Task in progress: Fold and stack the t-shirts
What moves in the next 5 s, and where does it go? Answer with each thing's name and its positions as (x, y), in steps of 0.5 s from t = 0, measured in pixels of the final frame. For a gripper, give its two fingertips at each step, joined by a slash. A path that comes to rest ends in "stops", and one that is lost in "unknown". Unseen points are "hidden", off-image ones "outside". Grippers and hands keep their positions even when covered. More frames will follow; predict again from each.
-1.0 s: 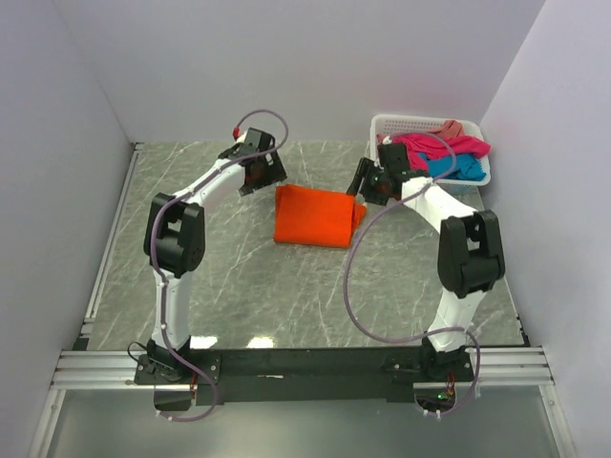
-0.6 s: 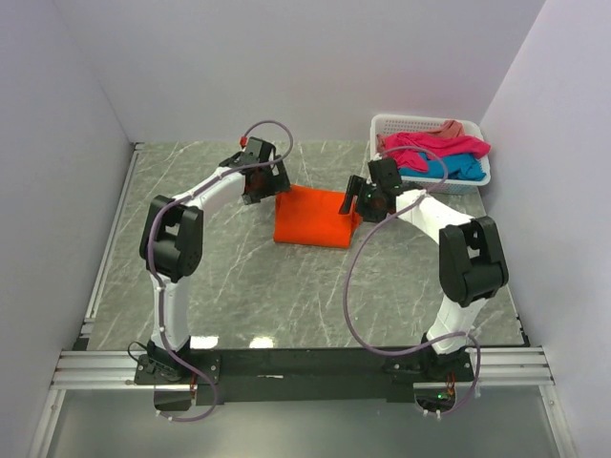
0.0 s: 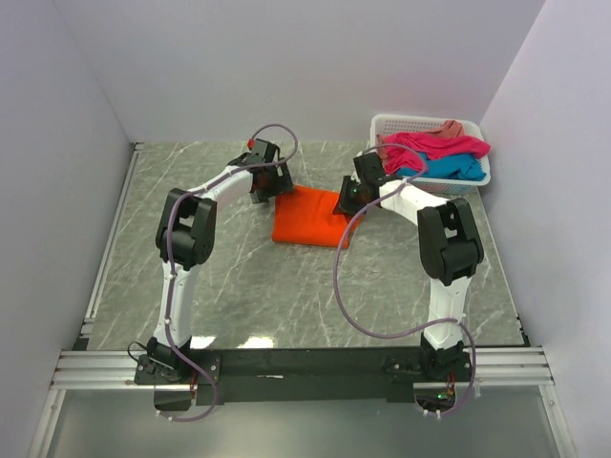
folded orange t-shirt: (313, 217) (311, 216) (309, 215) (304, 216) (302, 219) (305, 220) (302, 220) (312, 229) (370, 241) (432, 234) (449, 230)
robot's left gripper: (269, 201)/(292, 193) (275, 199)/(291, 194) (281, 199)/(288, 196) (283, 197)/(284, 197) (281, 198)/(281, 198) (276, 202)/(279, 201) (250, 202)/(277, 191) (215, 226)/(242, 208) (212, 228)/(239, 210) (206, 227)/(234, 210) (204, 228)/(232, 211)
robot's right gripper: (334, 212)/(338, 213) (340, 210)/(355, 214) (341, 217)/(342, 218) (324, 203)/(324, 203) (335, 222)/(336, 223) (333, 219)/(342, 224) (332, 217)/(346, 221) (317, 228)/(317, 228) (411, 243)/(411, 243) (471, 232)/(471, 232) (479, 226)/(486, 224)

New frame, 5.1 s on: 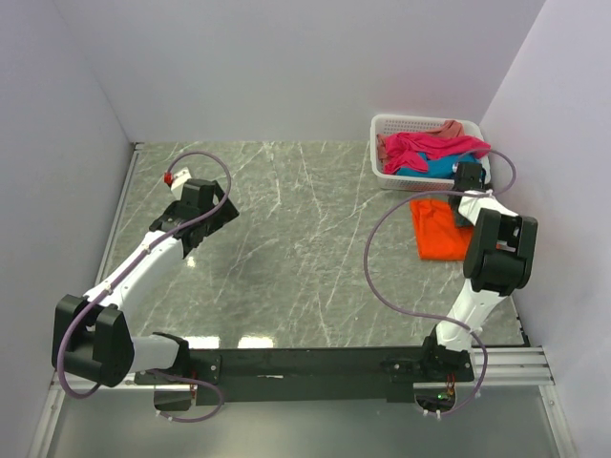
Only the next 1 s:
robot's left gripper: (204, 228)/(232, 210) (206, 229)/(233, 211) (183, 230)/(208, 205)
robot's right gripper: (473, 225)/(494, 221) (454, 179)/(487, 189) (413, 209)/(440, 217)

